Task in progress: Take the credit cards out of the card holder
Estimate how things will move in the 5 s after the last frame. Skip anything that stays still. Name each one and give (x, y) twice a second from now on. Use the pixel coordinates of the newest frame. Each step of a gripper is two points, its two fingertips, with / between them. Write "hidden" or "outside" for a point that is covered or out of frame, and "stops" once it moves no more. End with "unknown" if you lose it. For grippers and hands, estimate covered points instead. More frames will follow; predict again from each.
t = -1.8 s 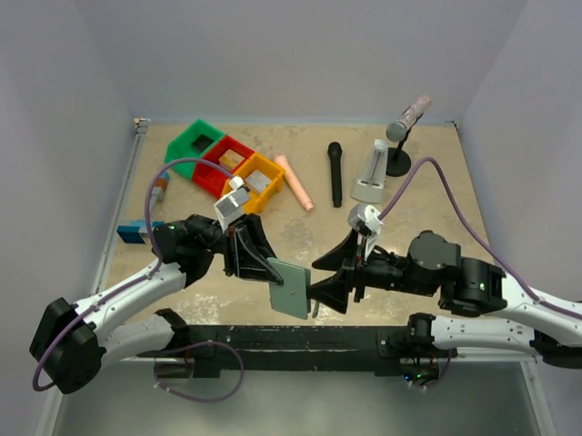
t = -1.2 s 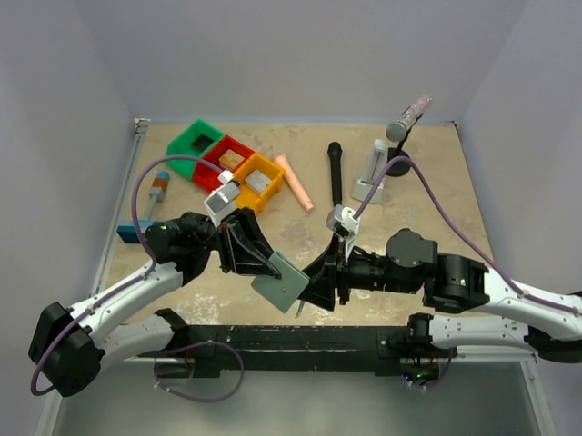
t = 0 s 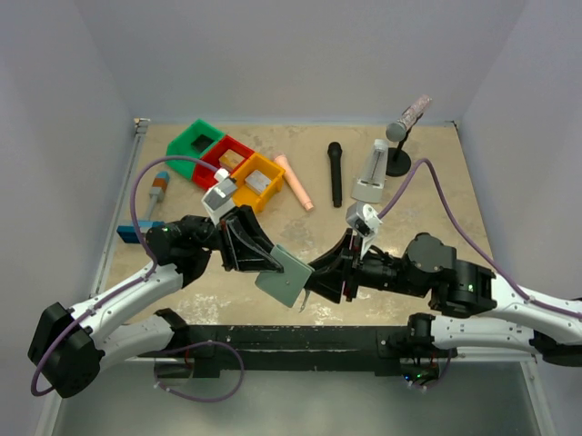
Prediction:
green card holder: (285, 276) (285, 275) (305, 264) (329, 259) (328, 261) (315, 262) (308, 262) (304, 263) (296, 265) (289, 259) (284, 255)
robot's left gripper: (287, 263)/(284, 267) (286, 262)/(283, 265) (289, 232)/(277, 258) (255, 199)/(273, 207) (249, 225)/(273, 228) (289, 240)/(299, 257) (291, 248)/(301, 268) (296, 257)/(301, 264) (291, 262)/(292, 263) (285, 251)/(286, 252) (279, 254)/(280, 254)
robot's right gripper: (295, 279)/(298, 269) (295, 272)/(295, 272) (323, 261)/(323, 261) (340, 257)/(341, 257) (331, 254)/(331, 253) (331, 258)/(332, 258) (327, 260)/(327, 260) (326, 264)/(327, 264) (333, 282)/(346, 273) (321, 283)/(340, 266) (301, 259)/(329, 240)

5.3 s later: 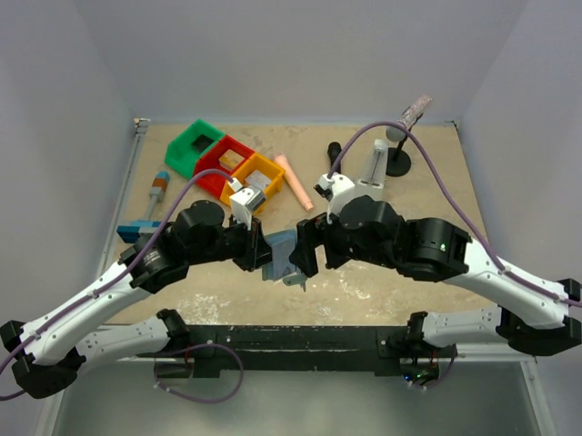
green card holder: (283, 256) (283, 256) (293, 259) (295, 260) (292, 262) (288, 260) (288, 261) (298, 273) stops
silver credit card: hidden hidden (294, 263) (288, 260) (281, 262) (275, 257) (277, 259) (285, 271) stops
robot's left gripper: (280, 255)/(280, 255) (279, 254)/(280, 254) (272, 252)/(280, 260) (270, 250)/(282, 268) (285, 257)/(285, 258) (277, 257)/(279, 257) (279, 258)/(281, 258) (288, 271)/(290, 271) (292, 264)/(294, 264) (292, 268)/(294, 268) (292, 269)/(293, 269)
robot's right gripper: (291, 257)/(320, 240) (290, 269)/(308, 259) (307, 271)/(308, 270) (309, 272)/(310, 272) (305, 279)/(308, 277) (321, 274)/(331, 266) (296, 276)/(299, 275) (331, 270)/(334, 269) (307, 274)/(313, 272) (297, 274)/(302, 273) (303, 278)/(308, 277)

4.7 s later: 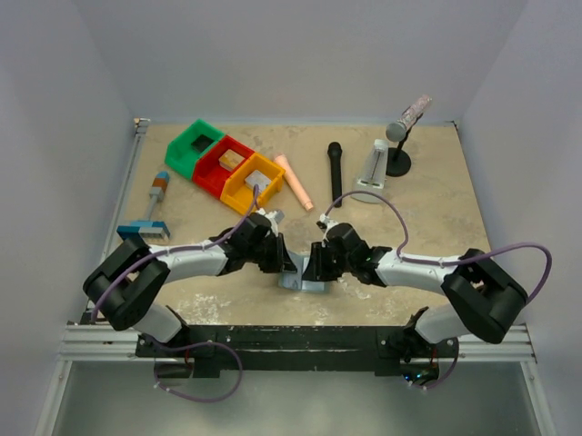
robot's left gripper: (294, 270)/(295, 269) (283, 269)/(292, 269) (264, 259)/(276, 259) (282, 270)/(282, 270) (280, 274)/(280, 274) (282, 273)/(282, 273) (282, 273)/(282, 273) (279, 274)/(279, 274) (275, 274)/(275, 274) stops
robot's right gripper: (302, 277)/(308, 277) (304, 278)/(309, 277) (305, 278)/(310, 277) (303, 274)/(312, 273) (300, 269)/(310, 268) (300, 275)/(306, 274) (301, 279)/(309, 279) (290, 262)/(300, 260) (281, 269)/(291, 269) (286, 272)/(295, 273) (288, 274)/(297, 275)

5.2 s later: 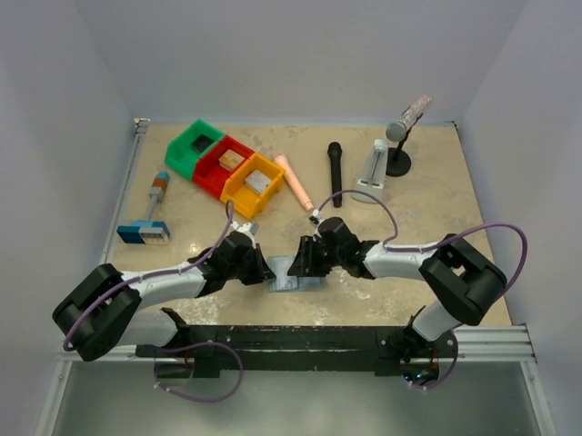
silver credit card: (286, 273) (285, 273) (285, 273) (287, 273) (288, 273) (290, 273) (290, 273) (292, 273) (299, 272) (304, 271) (308, 271)
robot's right gripper: (288, 273)/(296, 274) (287, 272)/(294, 273) (286, 273)/(293, 274) (284, 273)/(291, 274) (280, 273)/(287, 274) (283, 274)/(289, 275) (285, 275)/(291, 276) (286, 273)/(292, 274) (291, 273)/(296, 274) (296, 272)/(299, 272) (302, 273)/(302, 273)

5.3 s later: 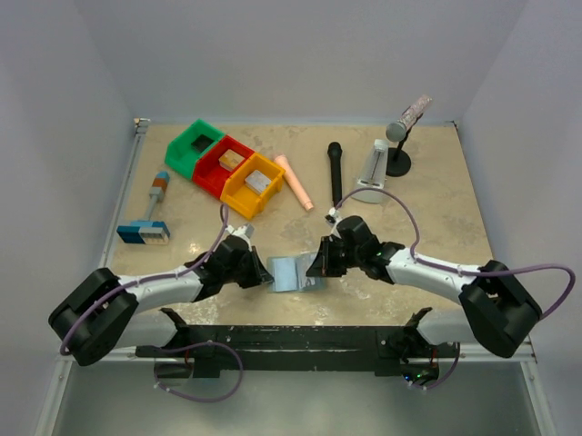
silver credit card: (310, 271) (319, 254) (328, 236) (326, 228) (324, 230) stops
robot's left gripper: (272, 278)/(272, 278) (260, 278)/(269, 277) (256, 276)/(268, 274) (253, 282)/(265, 280) (253, 282)/(265, 281) (252, 282)/(265, 280) (252, 281)/(264, 280) (254, 282)/(270, 281) (256, 280)/(271, 279) (257, 284)/(271, 283) (261, 279)/(275, 278)
robot's right gripper: (308, 274)/(308, 274) (335, 252)/(335, 252) (338, 235)/(338, 235) (327, 227)/(327, 227) (325, 230)/(328, 231) (329, 230)/(336, 232) (327, 229)/(339, 230) (325, 273)/(341, 270) (328, 270)/(333, 269) (326, 280)/(326, 280) (324, 283)/(324, 283)

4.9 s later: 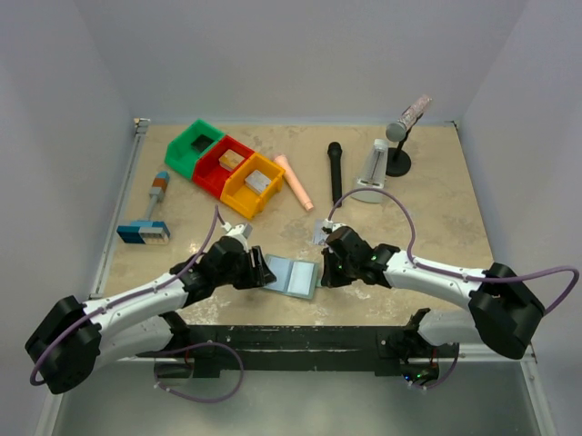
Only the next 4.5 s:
robot's left gripper: (261, 279)/(275, 278) (261, 281)/(275, 280) (266, 281)/(280, 280) (264, 281)/(278, 280) (266, 278)/(280, 277) (266, 280)/(280, 279) (273, 282)/(286, 282) (285, 284)/(297, 286) (274, 275)/(288, 275) (261, 281)/(277, 280)

